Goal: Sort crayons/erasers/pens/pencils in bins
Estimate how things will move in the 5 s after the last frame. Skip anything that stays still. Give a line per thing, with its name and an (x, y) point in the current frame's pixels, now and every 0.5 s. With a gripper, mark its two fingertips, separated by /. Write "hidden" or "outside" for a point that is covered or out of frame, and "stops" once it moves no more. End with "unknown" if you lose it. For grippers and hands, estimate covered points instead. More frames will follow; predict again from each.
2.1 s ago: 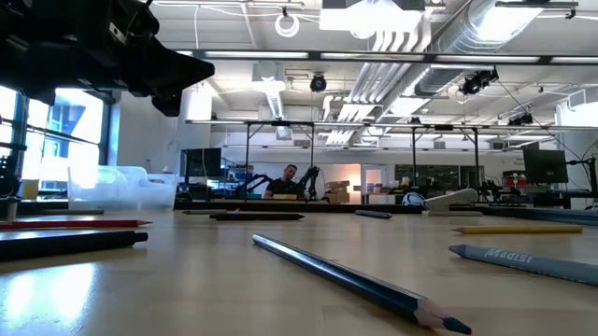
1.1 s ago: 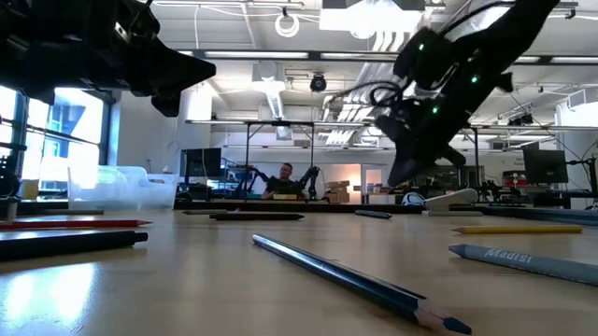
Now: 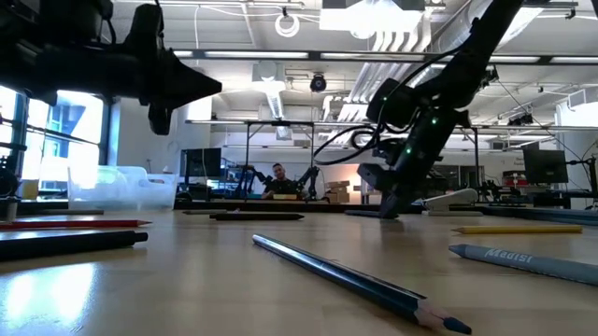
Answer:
dark blue pen: (371, 214) (345, 133) (318, 53) (320, 13) (316, 4) (319, 3) (268, 21) (179, 83) (166, 140) (139, 168) (128, 184)
robot's left gripper: (222, 87)/(222, 87) (226, 81)/(226, 81) (280, 43)/(281, 28) outside outside outside outside (202, 72)/(203, 72) (188, 133)/(189, 134) (163, 162)/(164, 163) (158, 176)/(160, 177)
robot's right gripper: (383, 218)/(384, 218) (344, 172)/(344, 172) (322, 74)/(322, 74) (328, 29)/(328, 30) (323, 18)/(323, 19) (321, 25)/(320, 37) (317, 55)/(318, 69) (318, 76)/(318, 77) stops

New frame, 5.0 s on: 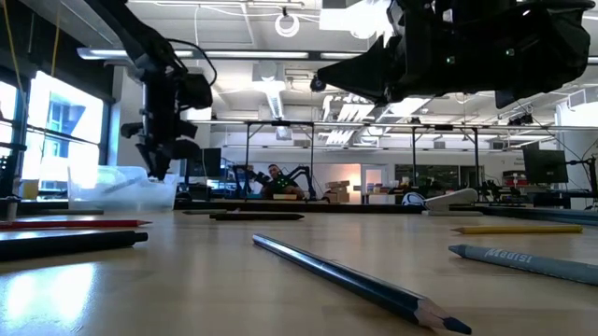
dark blue pen: (128, 184) (127, 190) (126, 196) (125, 202) (125, 202) hidden hidden (125, 202) stops
gray crayon: (67, 212) (67, 212) (67, 212) (67, 212) (67, 212) (67, 212) (67, 212) (65, 216) (52, 218) (49, 219) (46, 221)
red pencil: (71, 224) (71, 224) (71, 224) (71, 224) (71, 224) (71, 224) (71, 224) (71, 224) (71, 224) (71, 224) (58, 229)
robot's left gripper: (158, 176)/(160, 177) (153, 179)/(159, 183) (149, 141)/(151, 142) (86, 180)/(86, 180) (88, 196)/(88, 196) (85, 204)/(85, 204) (88, 208)/(88, 208) (93, 210)/(93, 210) (95, 197)/(95, 197) (74, 207)/(72, 208) (77, 222)/(75, 225)

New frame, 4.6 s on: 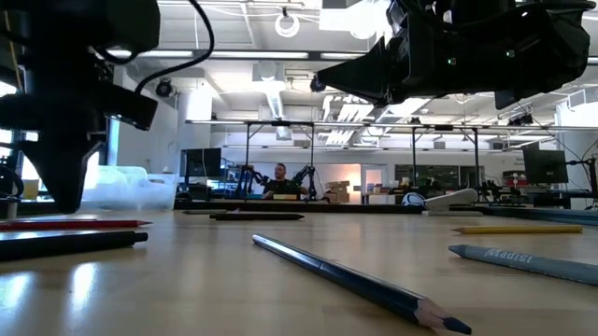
gray crayon: (49, 219) (45, 221) (44, 222) (61, 211) (150, 140) (261, 33) (282, 7) hidden (298, 36) (432, 75) hidden
red pencil: (71, 224) (55, 230) (45, 234) stops
robot's left gripper: (76, 211)/(73, 213) (78, 222)/(75, 225) (79, 233)/(76, 235) (102, 214)/(102, 214) (192, 143)/(192, 143) (286, 17)/(286, 17) outside outside outside (242, 26)/(242, 25) (240, 30)/(240, 29)
robot's right gripper: (318, 77)/(318, 77) (318, 77)/(318, 77) (318, 78)/(318, 78) (318, 78)/(318, 78) (318, 92)/(318, 92) (308, 61)/(307, 68) (269, 12)/(271, 37) (265, 20)/(266, 23) (284, 50)/(284, 51) (426, 94)/(426, 96) outside

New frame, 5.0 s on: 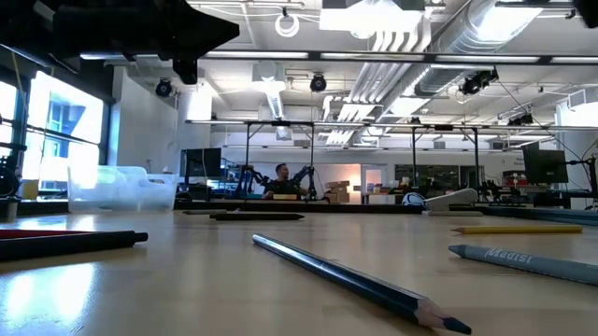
robot's left gripper: (240, 30)/(240, 29) (240, 34)/(240, 34) (240, 34)/(240, 34) (240, 34)/(240, 34) (240, 34)/(240, 34) (240, 35)/(240, 35) (240, 42)/(240, 42) (230, 43)/(230, 43) (165, 94)/(165, 94) (136, 165)/(123, 162) (133, 230)/(115, 234)
robot's right gripper: outside outside outside outside outside outside (491, 75)/(491, 75) (365, 146)/(365, 146) (339, 132)/(339, 132) (344, 131)/(344, 131) (344, 129)/(344, 129)

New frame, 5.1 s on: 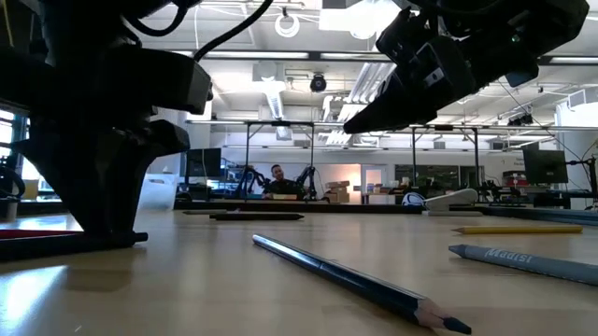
red pencil: (45, 234) (45, 233) hidden hidden hidden (34, 231) (34, 231) (34, 231) (33, 231) (39, 230) (69, 207)
robot's left gripper: (128, 239)/(112, 243) (134, 253)/(134, 253) (199, 193)/(199, 193) (173, 67)/(173, 66) outside (36, 75)/(36, 74) (95, 184)/(105, 180) (78, 215)/(91, 213) (67, 236)/(80, 235) (84, 237)/(85, 237) (161, 212)/(161, 212)

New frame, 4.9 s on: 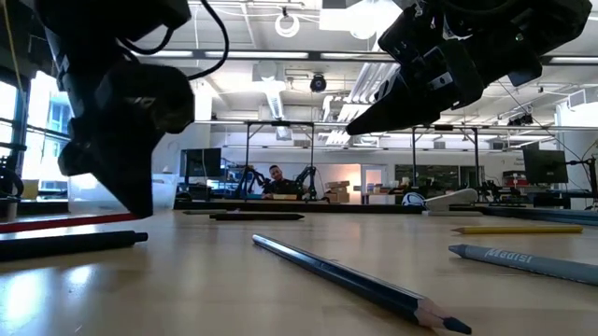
red pencil: (67, 222) (77, 147) hidden hidden hidden hidden hidden hidden hidden hidden hidden
robot's left gripper: (150, 218)/(150, 217) (164, 151)/(164, 151) outside outside outside outside (197, 1)/(197, 0) (239, 60)/(239, 60) (208, 61)/(208, 61) (210, 71)/(210, 71) (212, 79)/(212, 79)
robot's right gripper: (347, 131)/(347, 131) (347, 131)/(347, 131) (348, 132)/(348, 132) (346, 129)/(346, 129) (345, 128)/(345, 128) (345, 127)/(345, 127) (340, 118)/(340, 118) (321, 93)/(321, 93) (301, 99)/(301, 99) (282, 163)/(285, 165) (286, 206)/(289, 205)

